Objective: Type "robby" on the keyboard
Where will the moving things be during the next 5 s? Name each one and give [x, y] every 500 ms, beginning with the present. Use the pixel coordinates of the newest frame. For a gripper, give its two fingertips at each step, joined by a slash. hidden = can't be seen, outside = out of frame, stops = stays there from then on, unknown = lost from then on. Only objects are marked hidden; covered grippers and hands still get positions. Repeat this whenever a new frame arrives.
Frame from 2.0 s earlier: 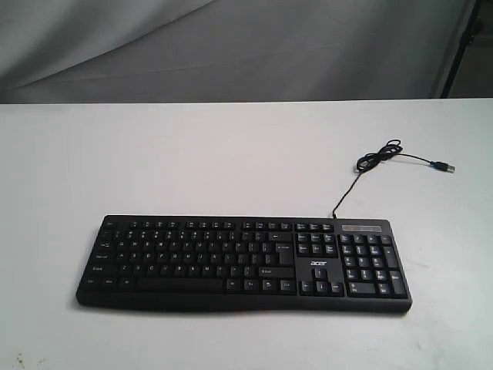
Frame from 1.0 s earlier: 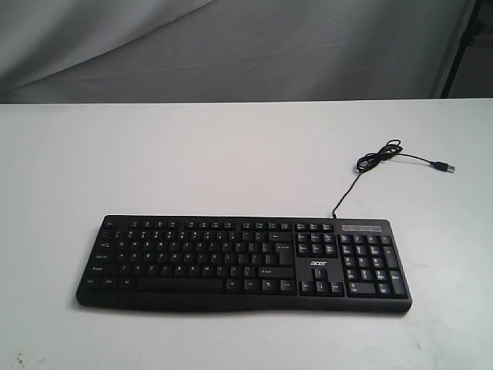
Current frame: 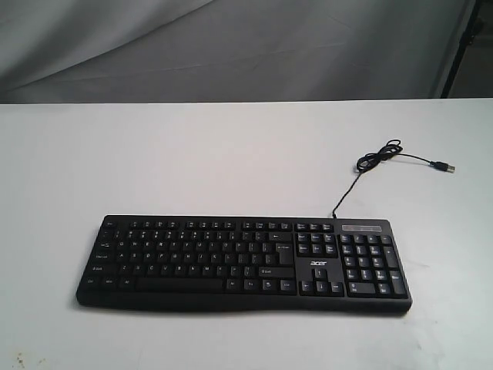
robot's right gripper: outside [433, 166]/[433, 166] [202, 141]/[202, 141] [166, 215]/[166, 215] [141, 214]/[141, 214] [153, 235]/[153, 235] [152, 233]/[152, 233] [155, 238]/[155, 238] [158, 241]/[158, 241] [152, 248]/[152, 248] [152, 241]/[152, 241]

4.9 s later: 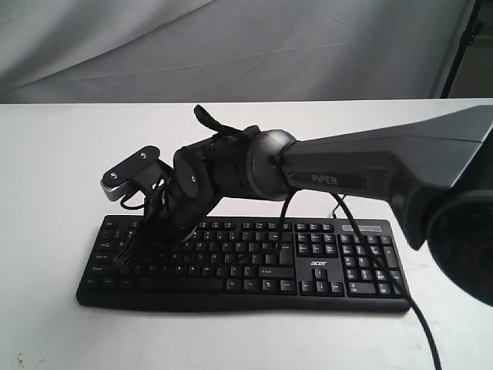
robot's right gripper: [152, 244]/[152, 244] [181, 221]/[181, 221] [226, 239]/[226, 239] [225, 244]/[225, 244] [178, 240]/[178, 240] [168, 263]/[168, 263] [174, 269]/[174, 269] [172, 267]/[172, 267] [174, 271]/[174, 271] [174, 247]/[174, 247] [181, 232]/[181, 232]

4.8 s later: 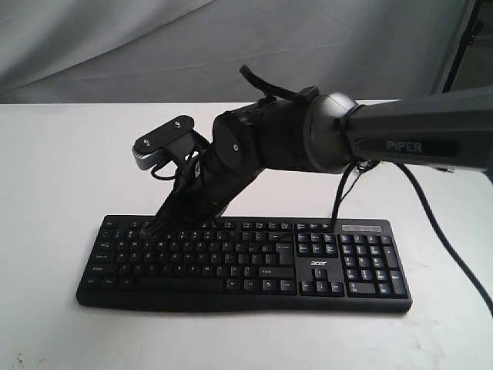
robot's right gripper: [177, 221]/[177, 221] [181, 234]/[181, 234] [182, 246]/[182, 246] [188, 201]/[188, 201] [305, 214]/[305, 214] [309, 201]/[309, 201] [466, 145]/[466, 145] outside outside outside outside

